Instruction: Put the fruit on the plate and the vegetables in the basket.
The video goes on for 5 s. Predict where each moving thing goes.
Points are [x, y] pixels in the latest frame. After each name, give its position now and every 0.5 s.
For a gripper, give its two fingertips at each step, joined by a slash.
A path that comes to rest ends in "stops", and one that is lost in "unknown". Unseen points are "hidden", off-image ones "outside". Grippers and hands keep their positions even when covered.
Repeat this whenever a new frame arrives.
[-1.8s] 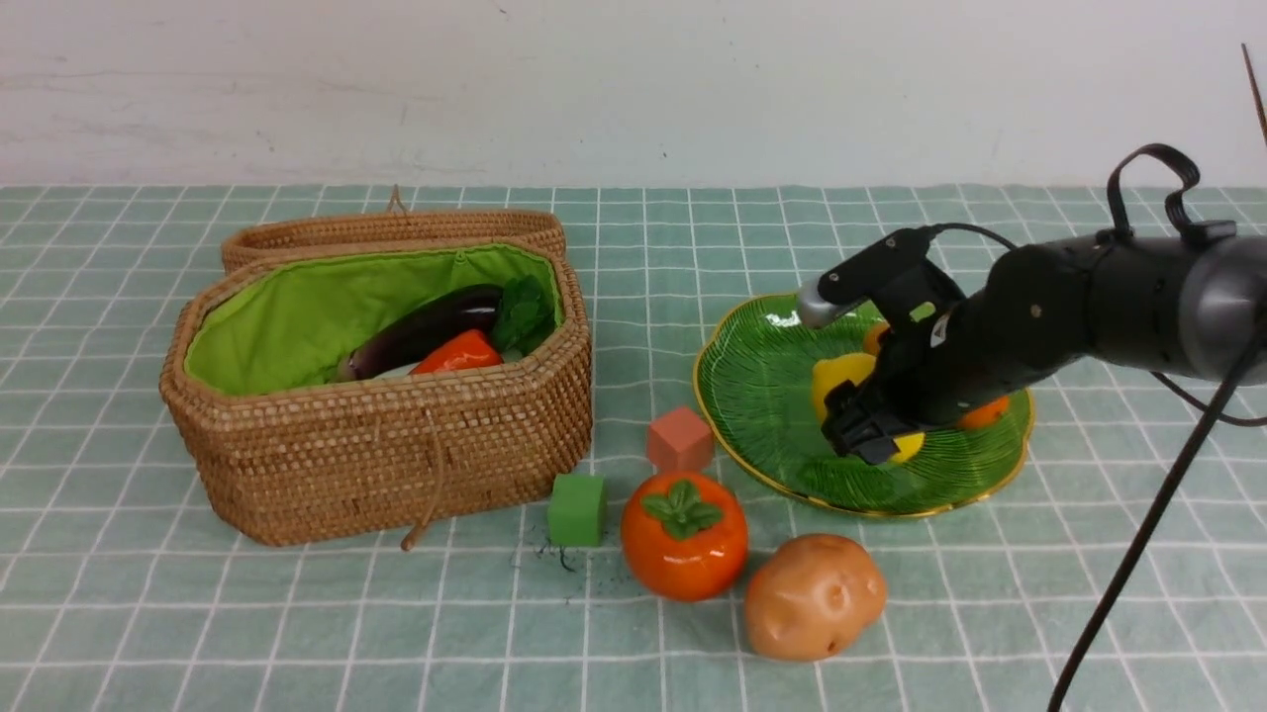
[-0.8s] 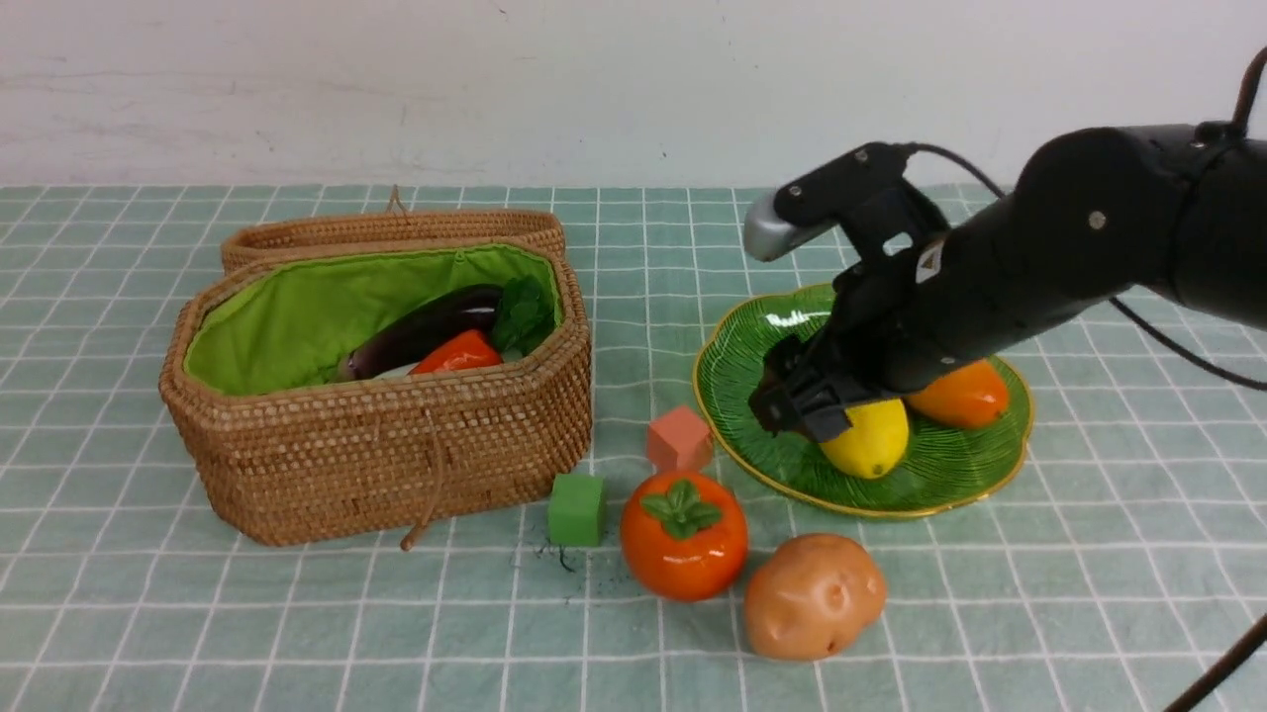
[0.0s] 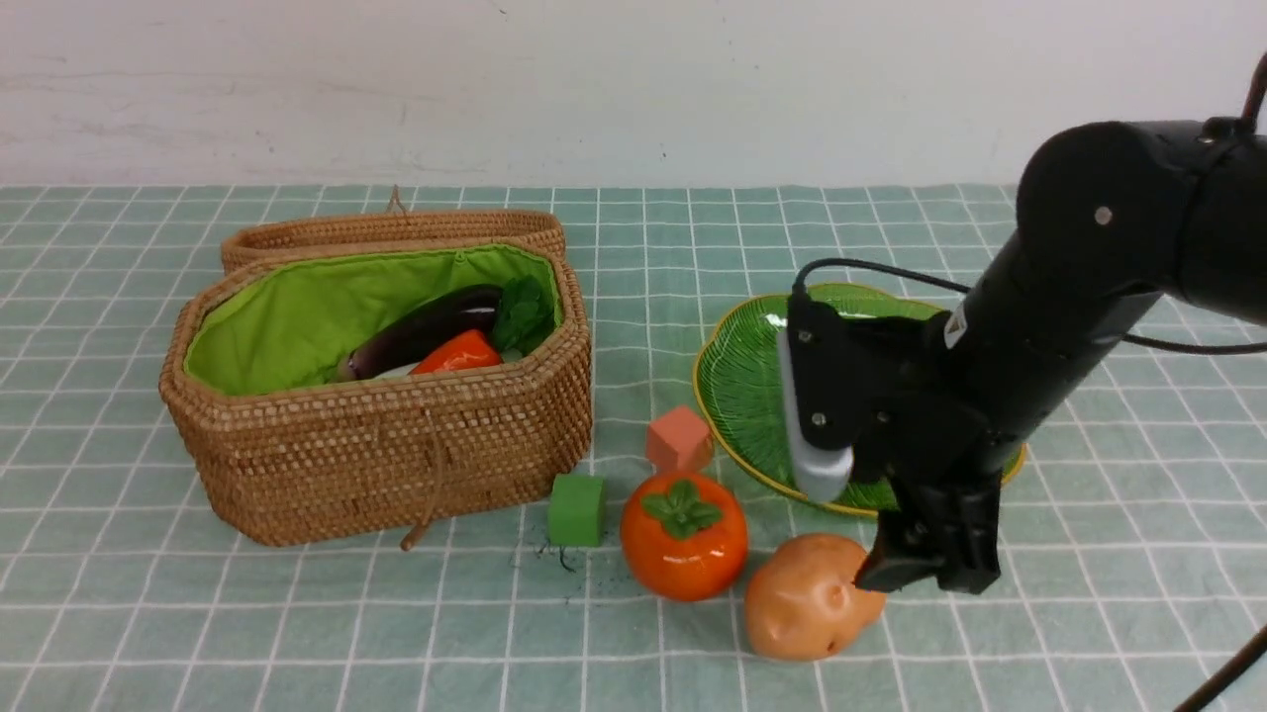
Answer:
brown potato: [814, 595] [808, 595] [796, 621] [778, 622] [697, 526] [485, 242] [416, 253] [372, 336] [315, 358] stops
robot's right gripper: [870, 582]/[850, 484] [843, 631]/[801, 540] [830, 644]/[792, 559] [827, 690]/[790, 603] [748, 599]/[722, 508] [465, 262]/[506, 193] [420, 293]/[462, 227] [411, 313]/[457, 237] [403, 342]/[432, 283] [510, 376]/[527, 314] [665, 505]/[719, 467]

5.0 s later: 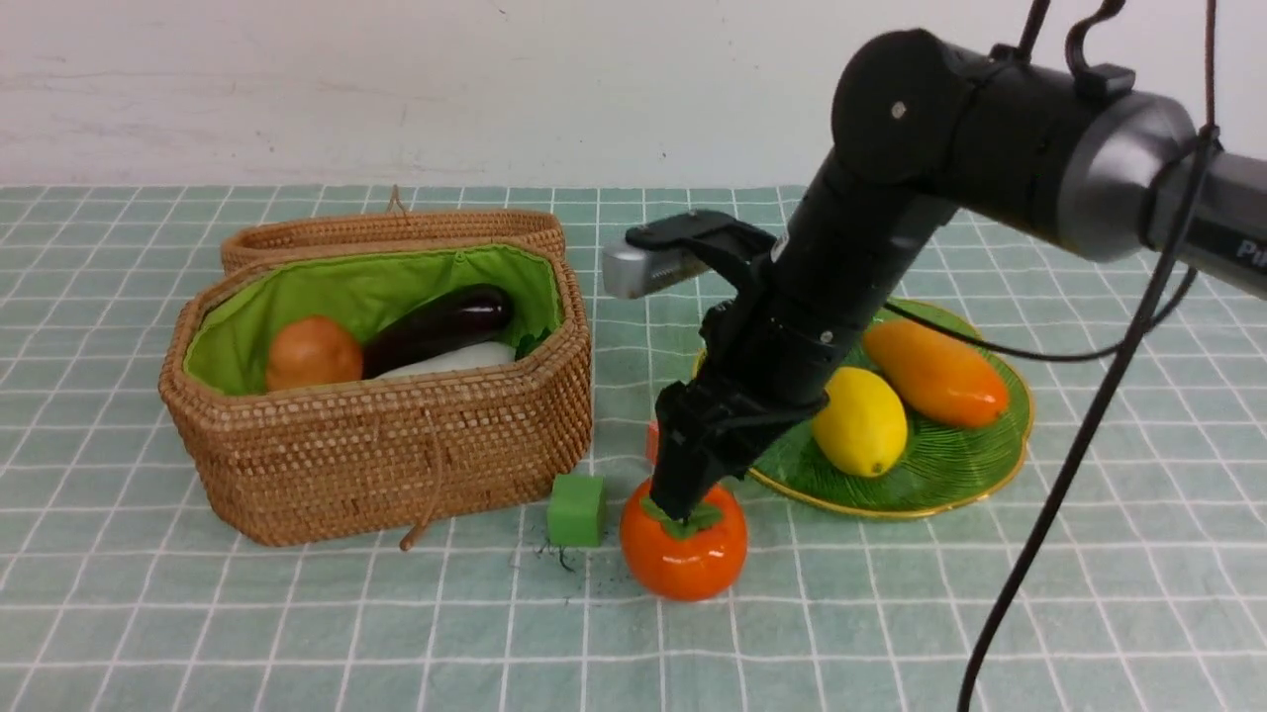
yellow lemon: [859, 421] [859, 421] [856, 420] [838, 413] [834, 401] [835, 388] [827, 379] [812, 362] [798, 344] [800, 350] [802, 338]
orange-red persimmon: [685, 536] [685, 536] [660, 541] [704, 485] [806, 437] [918, 396] [935, 432] [936, 441] stops
robot's right gripper: [665, 505]/[719, 467] [673, 500]/[744, 503] [645, 532]/[706, 542] [681, 513]/[737, 517] [879, 338]/[933, 349] [930, 362]/[985, 369] [964, 293]/[1039, 298] outside outside outside outside

